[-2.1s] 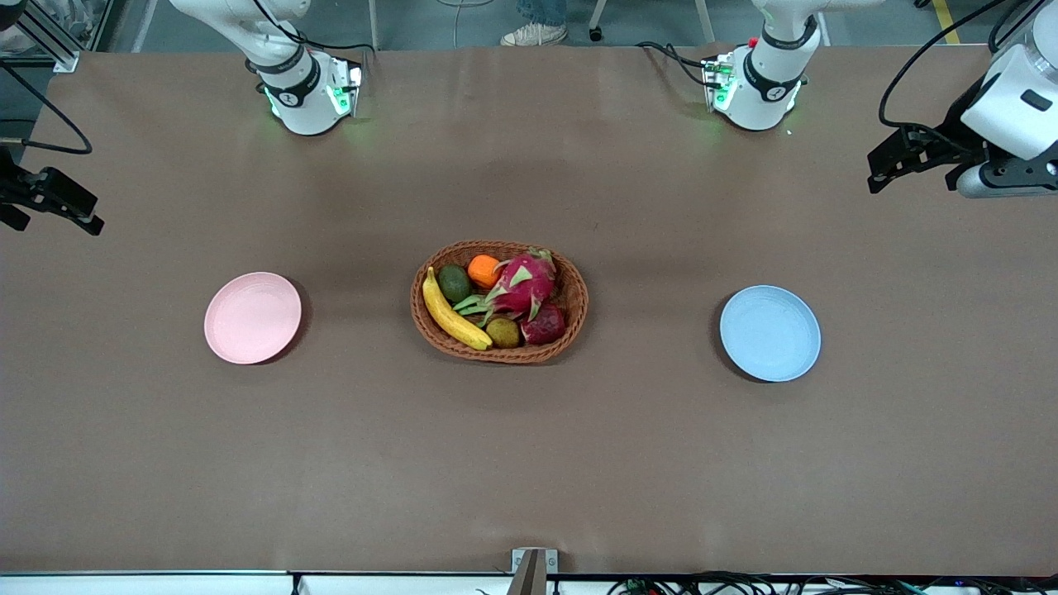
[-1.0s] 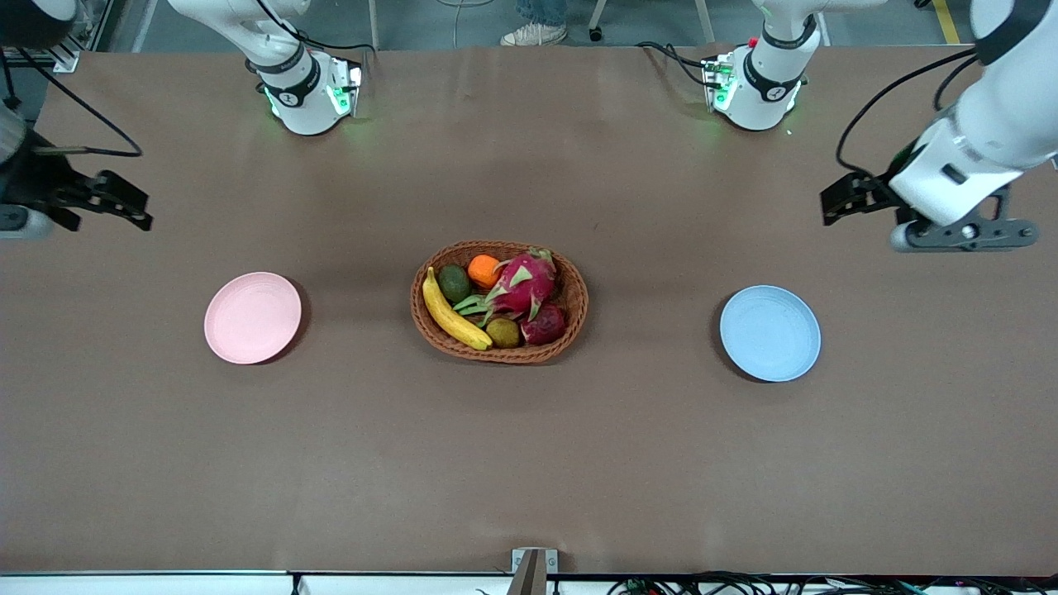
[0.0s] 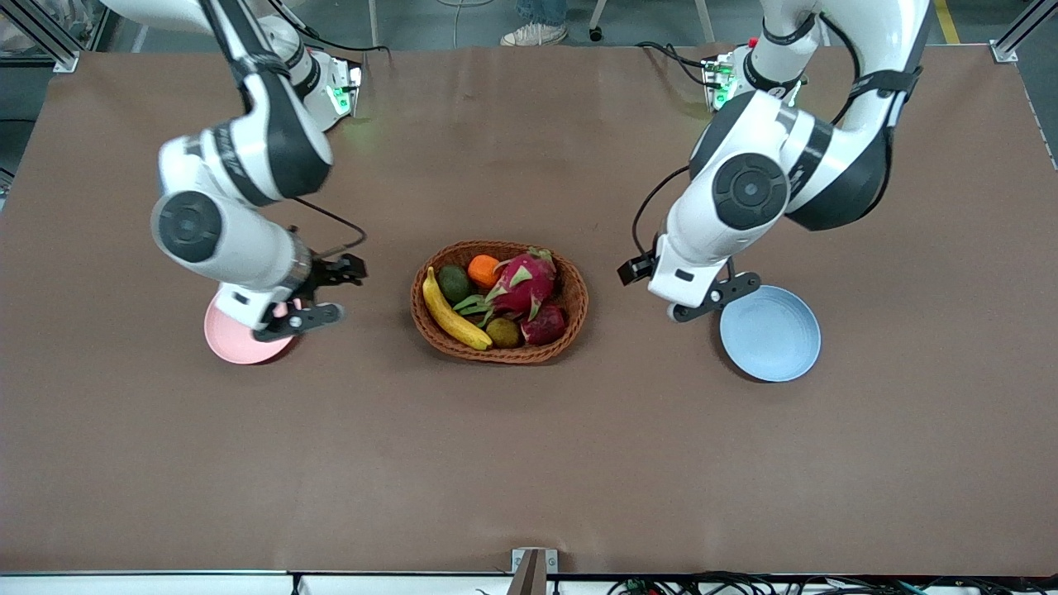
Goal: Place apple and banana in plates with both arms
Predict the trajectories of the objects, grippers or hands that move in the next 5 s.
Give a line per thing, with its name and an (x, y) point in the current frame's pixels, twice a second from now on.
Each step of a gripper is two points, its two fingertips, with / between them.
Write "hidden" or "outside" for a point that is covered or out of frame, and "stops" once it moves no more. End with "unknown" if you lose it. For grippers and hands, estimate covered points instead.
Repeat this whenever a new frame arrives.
dark red apple: (542, 326) (542, 326) (542, 326) (542, 326) (542, 326) (542, 326) (542, 325) (558, 326) (625, 336) (706, 345) (793, 348)
robot's left gripper: (633, 276)/(681, 255) (574, 305)/(613, 277) (551, 322)/(584, 292) (534, 330)/(565, 301) (526, 334)/(557, 306) (524, 337)/(554, 310) (520, 335)/(547, 312) (521, 326)/(550, 302) (594, 343)/(625, 314) (686, 361)/(720, 334) (777, 357)/(812, 335)
robot's right gripper: (312, 294)/(360, 281) (406, 290)/(447, 285) (402, 292)/(437, 288) (405, 283)/(438, 280) (409, 277)/(439, 275) (409, 275)/(438, 273) (411, 274)/(437, 271) (416, 273)/(435, 271) stops

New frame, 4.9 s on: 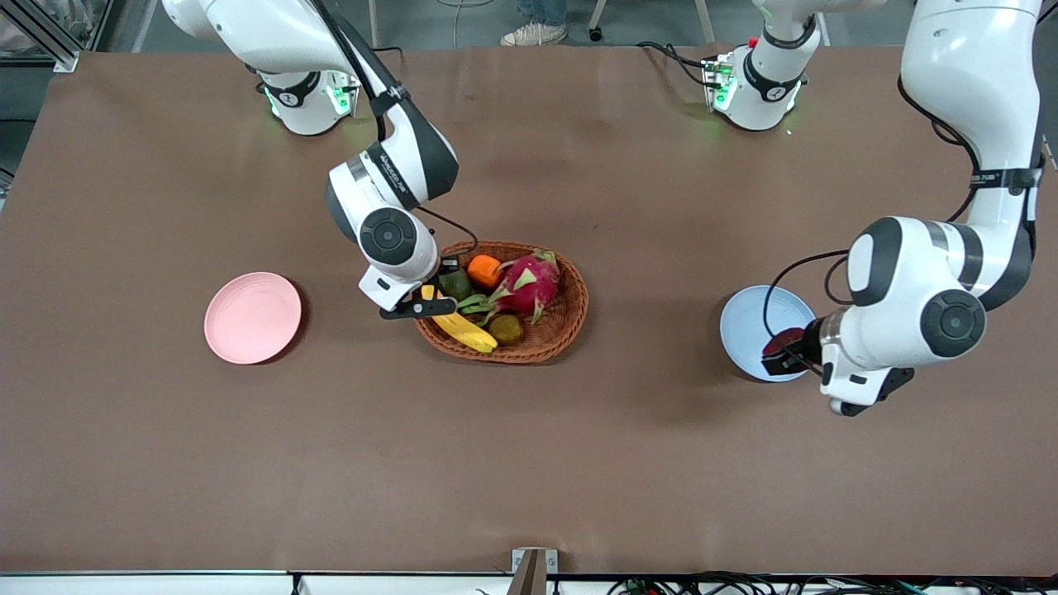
yellow banana: (456, 321) (388, 334) (276, 343) (242, 338) (247, 326) (253, 315) (257, 311) stops
dark red apple: (787, 349) (811, 345) (786, 340) stops
robot's left gripper: (765, 361)/(801, 339) (793, 355)/(826, 335) (759, 347)/(792, 330) (758, 343)/(794, 325) (790, 356)/(832, 337) (876, 345)/(932, 330) (912, 264)/(982, 258) (891, 211)/(962, 207) (865, 193)/(933, 191) (861, 192)/(929, 189) (871, 187)/(940, 184)
robot's right gripper: (426, 273)/(430, 272) (365, 277)/(370, 278) (249, 292)/(253, 294) (230, 271)/(234, 273) (222, 265)/(225, 267) (229, 263)/(238, 267) (164, 269)/(204, 284) (63, 275)/(121, 286) (3, 266)/(76, 272) outside/(74, 245) (26, 216)/(96, 221)

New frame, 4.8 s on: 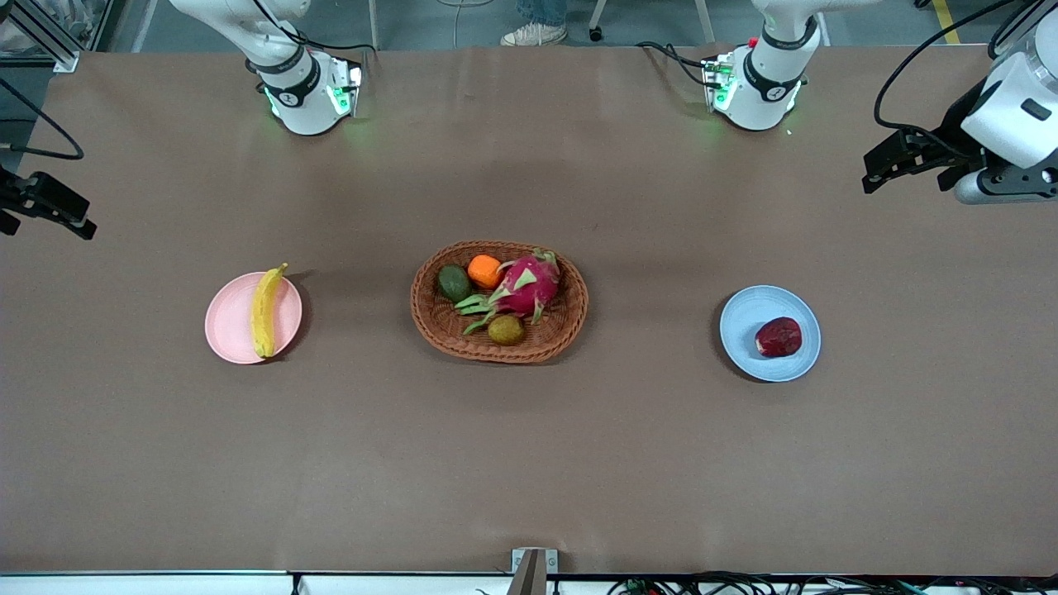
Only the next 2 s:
robot's right gripper: (19, 228)/(90, 233) (26, 210)/(96, 214) stops

